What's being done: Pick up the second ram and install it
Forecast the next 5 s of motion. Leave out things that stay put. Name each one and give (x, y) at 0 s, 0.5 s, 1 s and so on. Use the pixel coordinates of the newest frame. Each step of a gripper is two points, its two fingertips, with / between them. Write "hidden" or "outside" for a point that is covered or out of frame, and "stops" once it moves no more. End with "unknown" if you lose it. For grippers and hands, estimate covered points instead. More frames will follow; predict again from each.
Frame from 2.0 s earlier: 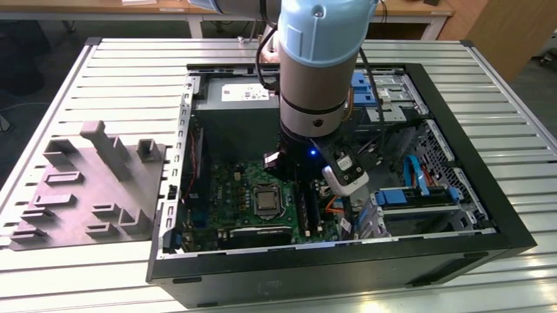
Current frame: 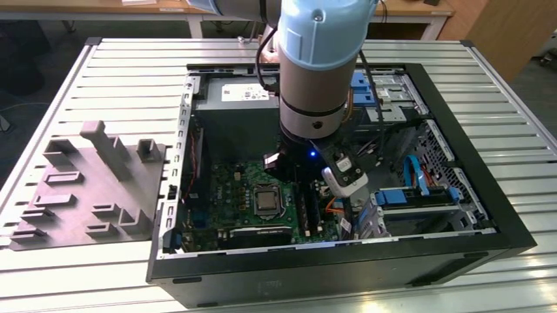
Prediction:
gripper: (305, 192)/(304, 192) (305, 192)/(304, 192) (305, 192)/(304, 192) (305, 192)/(304, 192) (307, 192)/(302, 193) (307, 190)/(302, 190) (308, 184)/(303, 184) stops

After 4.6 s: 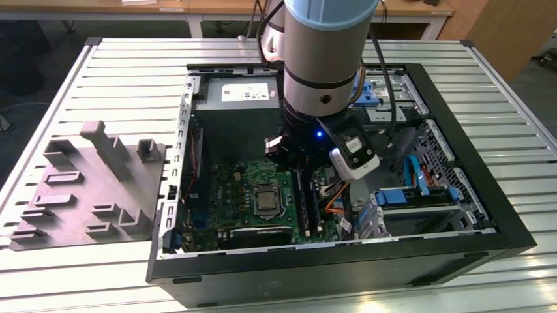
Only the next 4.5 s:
gripper: (311, 181)/(305, 181) (311, 181)/(305, 181) (308, 181)/(308, 181) (308, 181)/(308, 181) (308, 180)/(308, 180) (307, 178)/(307, 178) (307, 176)/(307, 176) (306, 175)/(306, 175) (306, 174)/(305, 174) (305, 171)/(304, 171)

